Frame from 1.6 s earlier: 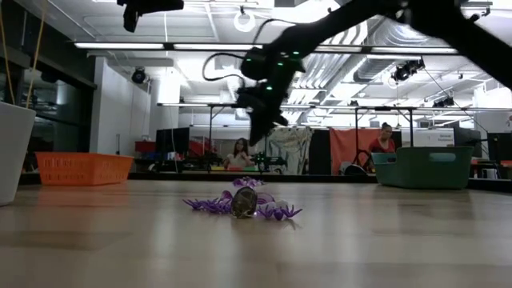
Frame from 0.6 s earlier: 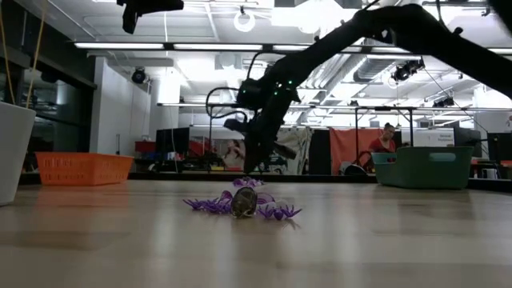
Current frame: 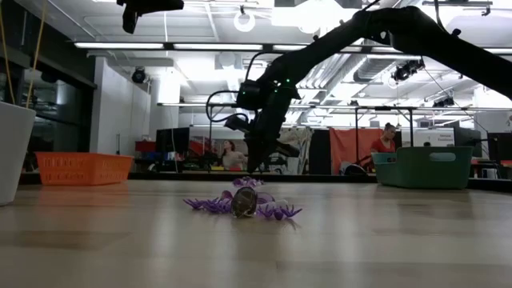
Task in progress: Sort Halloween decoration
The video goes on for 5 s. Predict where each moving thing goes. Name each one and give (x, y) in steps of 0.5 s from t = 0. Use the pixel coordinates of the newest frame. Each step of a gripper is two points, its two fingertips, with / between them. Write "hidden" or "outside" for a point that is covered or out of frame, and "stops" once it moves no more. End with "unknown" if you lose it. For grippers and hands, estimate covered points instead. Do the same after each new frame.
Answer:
robot's left gripper: (183, 7)/(183, 7) (183, 7)/(183, 7) (183, 9)/(183, 9) (182, 9)/(183, 9) (183, 8)/(183, 8) (183, 7)/(183, 7) (193, 25)/(193, 25) (227, 108)/(227, 108) (241, 166)/(241, 166) (243, 181)/(243, 181) (243, 181)/(243, 181)
robot's right gripper: (249, 173)/(249, 173) (284, 157)/(284, 157) (263, 148)/(263, 148) (246, 171)/(246, 171) (234, 175)/(234, 175) (241, 172)/(241, 172) (295, 141)/(295, 141) (346, 34)/(346, 34) (358, 5)/(358, 5) stops

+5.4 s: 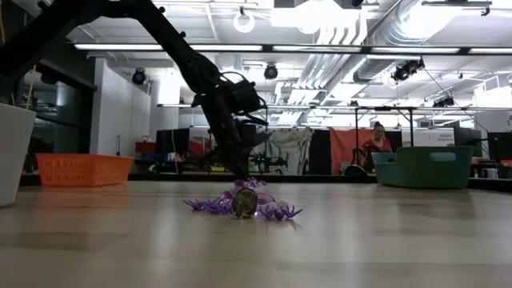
robot's left gripper: (246, 180)/(246, 180) (249, 178)/(249, 178) (254, 171)/(254, 171) (240, 117)/(240, 117) (188, 16)/(188, 16) (156, 3)/(156, 3) (156, 3)/(156, 3) outside stops
robot's right gripper: (354, 6)/(354, 6) (354, 6)/(354, 6) (354, 6)/(354, 6) (348, 15)/(348, 15) (291, 55)/(291, 55) (263, 119)/(265, 119) (246, 164)/(260, 166) (246, 173)/(260, 175) (250, 178)/(264, 179) (262, 186)/(275, 186) (271, 180)/(282, 179)

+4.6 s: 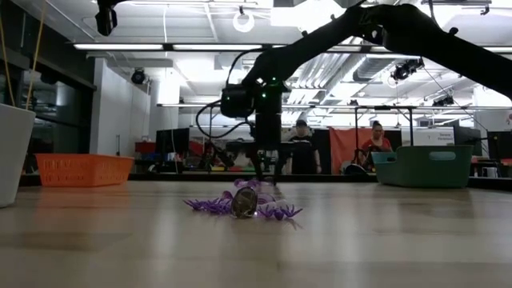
dark gem ring: (268, 180) (271, 180) (273, 180) (276, 180) (276, 180) (276, 180) (289, 151) (302, 123) (343, 117) (424, 175) (506, 192)
robot's left gripper: outside outside outside (162, 6)/(162, 6) (162, 6)/(162, 6) (162, 6)/(162, 6) (162, 7)/(162, 7) (162, 7)/(162, 7) (162, 8)/(162, 8) (176, 6)/(176, 6) (192, 26)/(192, 26)
robot's right gripper: (263, 187)/(275, 186) (270, 179)/(281, 178) (272, 179)/(282, 179) (271, 182)/(281, 183) (270, 182)/(280, 182) (273, 182)/(279, 182) (277, 181)/(282, 181) (287, 132)/(290, 132) (346, 107)/(350, 108) (382, 82)/(387, 85) (382, 78)/(387, 84)

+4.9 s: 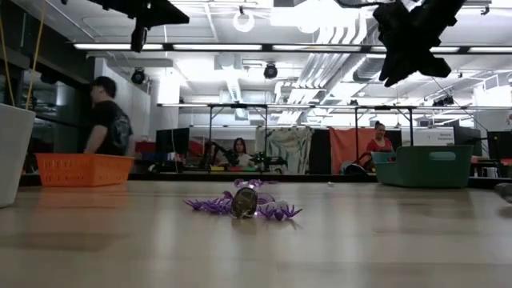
robot's right gripper: (381, 82)/(386, 87) (469, 51)/(478, 74) outside outside outside outside outside outside outside outside outside

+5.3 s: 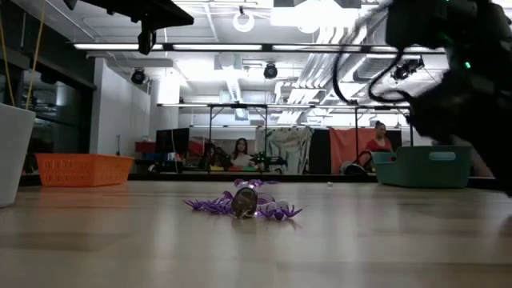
dark gem ring: hidden (351, 91) hidden hidden (368, 112) hidden hidden hidden hidden hidden hidden
robot's left gripper: (194, 22)/(194, 22) (194, 23)/(194, 23) (197, 10)/(197, 10) outside outside outside outside outside outside outside outside
robot's right gripper: outside (338, 97)/(345, 104) outside outside (329, 74)/(331, 77) (398, 141)/(404, 141) (403, 154)/(414, 155) (363, 126)/(377, 133) (302, 56)/(307, 66) outside outside

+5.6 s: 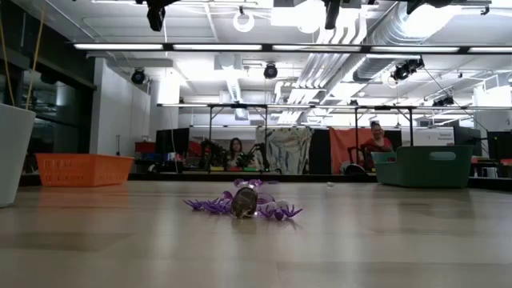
smoky gem ring: (244, 202) (244, 202) (244, 202) (244, 202) (244, 202) (246, 204) (244, 205) (244, 181) (243, 158) hidden hidden
purple spider ring: (222, 205) (222, 205) (222, 205) (222, 205) (222, 205) (222, 206) (225, 208) (229, 204) (234, 200) (240, 205) (240, 205)
small white bone: (274, 206) (274, 206) (274, 206) (274, 206) (274, 206) hidden hidden hidden (307, 198) (332, 194) (342, 192)
robot's left gripper: outside (196, 15)/(196, 15) (194, 22)/(194, 22) (184, 43)/(184, 43) (183, 45)/(183, 45) (183, 45)/(183, 45) (183, 45)/(183, 45) (180, 49)/(180, 49) stops
robot's right gripper: outside outside (260, 18)/(256, 27) (280, 115)/(244, 124) (259, 195)/(230, 188) (265, 226)/(234, 214) (250, 222)/(234, 215) (246, 219)/(239, 215) (236, 143)/(232, 143) (269, 70)/(269, 73) (321, 86)/(322, 90)

